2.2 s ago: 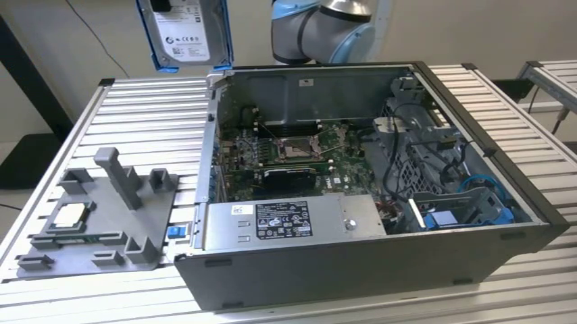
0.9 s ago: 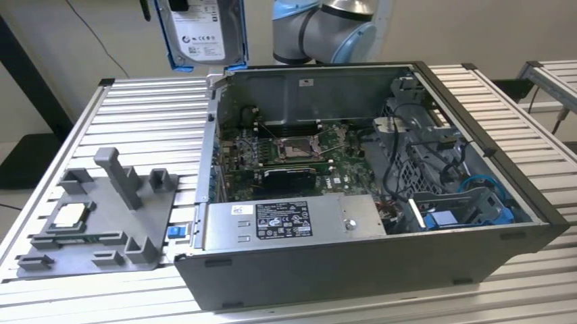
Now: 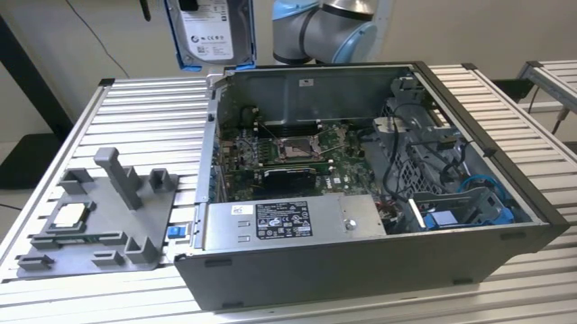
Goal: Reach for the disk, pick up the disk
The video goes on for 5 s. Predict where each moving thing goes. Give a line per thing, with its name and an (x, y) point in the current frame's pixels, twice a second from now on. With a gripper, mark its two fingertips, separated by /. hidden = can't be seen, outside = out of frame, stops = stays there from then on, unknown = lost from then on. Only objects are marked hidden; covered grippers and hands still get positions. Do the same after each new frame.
hard disk in blue caddy: (210, 15) (212, 15) (213, 15) (215, 15) (224, 15) (234, 14) (244, 14) (253, 13) (262, 12) (272, 10) (284, 9)
gripper: (195, 14)/(195, 14) (197, 14)/(197, 14) (197, 14)/(197, 14) (199, 14)/(199, 14) (208, 13)/(208, 13) (218, 13)/(218, 13) (228, 13)/(228, 13) (237, 12)/(237, 12) (246, 10)/(246, 10) (257, 8)/(257, 8) (269, 7)/(269, 7)

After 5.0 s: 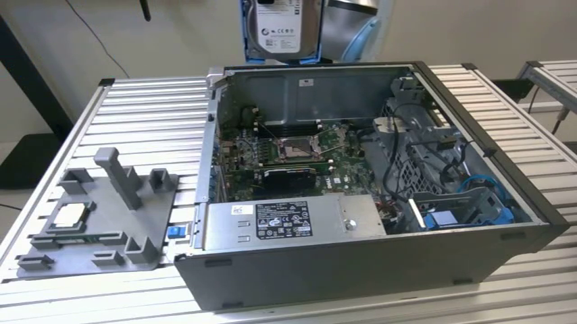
hard disk in blue caddy: (284, 9) (298, 8) (313, 7) (328, 6) (343, 5) (354, 5) (365, 4) (377, 3) (387, 3) (397, 3) (408, 3)
gripper: (269, 7)/(269, 7) (284, 6)/(284, 6) (299, 5)/(299, 5) (314, 5)/(314, 5) (329, 4)/(329, 4) (341, 4)/(341, 4) (353, 4)/(353, 4) (365, 3)/(365, 3) (377, 3)/(377, 3) (388, 3)/(388, 3) (399, 2)/(399, 2)

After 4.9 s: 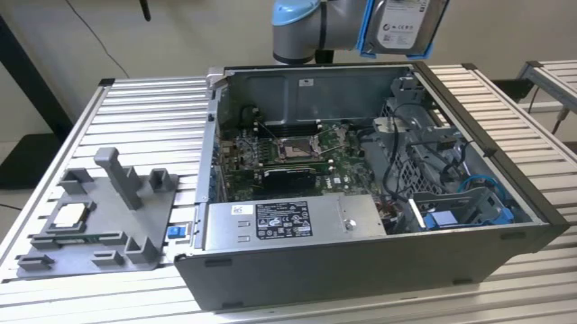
hard disk in blue caddy: (406, 3) (415, 4) (421, 6) (422, 7) (424, 8) (425, 8) (426, 9) (429, 11) (432, 13) (435, 16) (439, 18)
gripper: (397, 2)/(397, 2) (405, 3)/(405, 3) (411, 6)/(411, 6) (412, 7)/(412, 7) (412, 7)/(412, 7) (412, 8)/(412, 8) (414, 9)/(414, 9) (417, 11)/(417, 11) (419, 14)/(419, 14) (422, 16)/(422, 16) (425, 19)/(425, 19)

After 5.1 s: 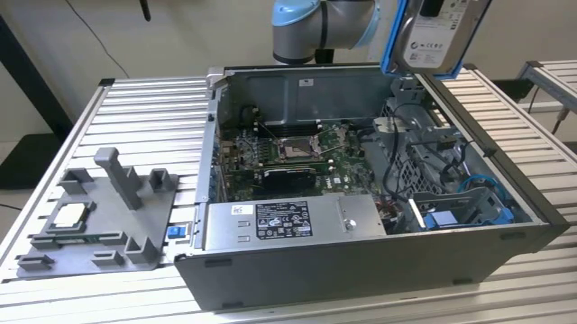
hard disk in blue caddy: (440, 19) (443, 21) (447, 24) (452, 27) (456, 29) (460, 32) (464, 35) (469, 38) (473, 41) (477, 45) (481, 48)
gripper: (425, 20)/(425, 20) (429, 23)/(429, 23) (432, 26)/(432, 26) (436, 29)/(436, 29) (439, 32)/(439, 32) (443, 36)/(443, 36) (447, 39)/(447, 39) (451, 43)/(451, 43) (454, 46)/(454, 46) (458, 50)/(458, 50) (463, 53)/(463, 53)

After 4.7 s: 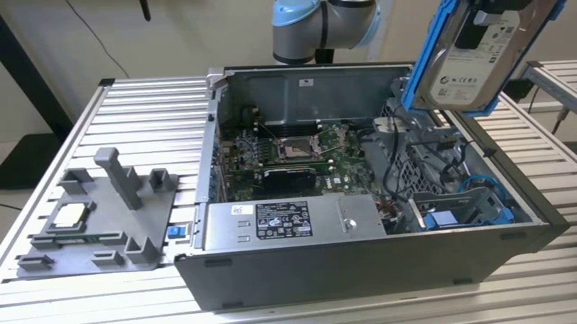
hard disk in blue caddy: (479, 46) (483, 50) (488, 54) (493, 59) (497, 65) (502, 71) (506, 78) (510, 84) (511, 91) (509, 99) (508, 101)
gripper: (460, 51)/(460, 51) (464, 55)/(464, 55) (469, 59)/(469, 59) (474, 63)/(474, 63) (477, 67)/(477, 67) (482, 71)/(482, 71) (490, 80)/(490, 80) (492, 91)/(492, 91) (490, 102)/(490, 102) (488, 107)/(488, 107) (487, 108)/(487, 108)

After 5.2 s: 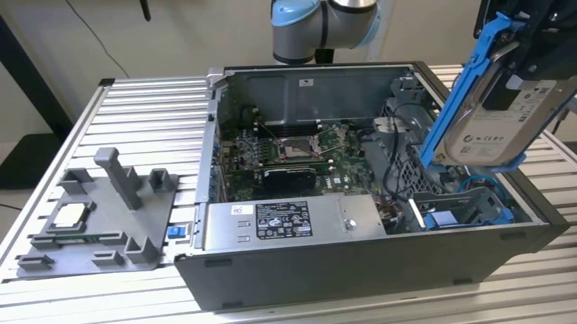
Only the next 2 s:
hard disk in blue caddy: (508, 102) (505, 109) (506, 116) (505, 121) (505, 123)
gripper: (486, 110)/(486, 110) (482, 117)/(482, 117) (486, 122)/(486, 122) (486, 126)/(486, 126) (486, 130)/(486, 130)

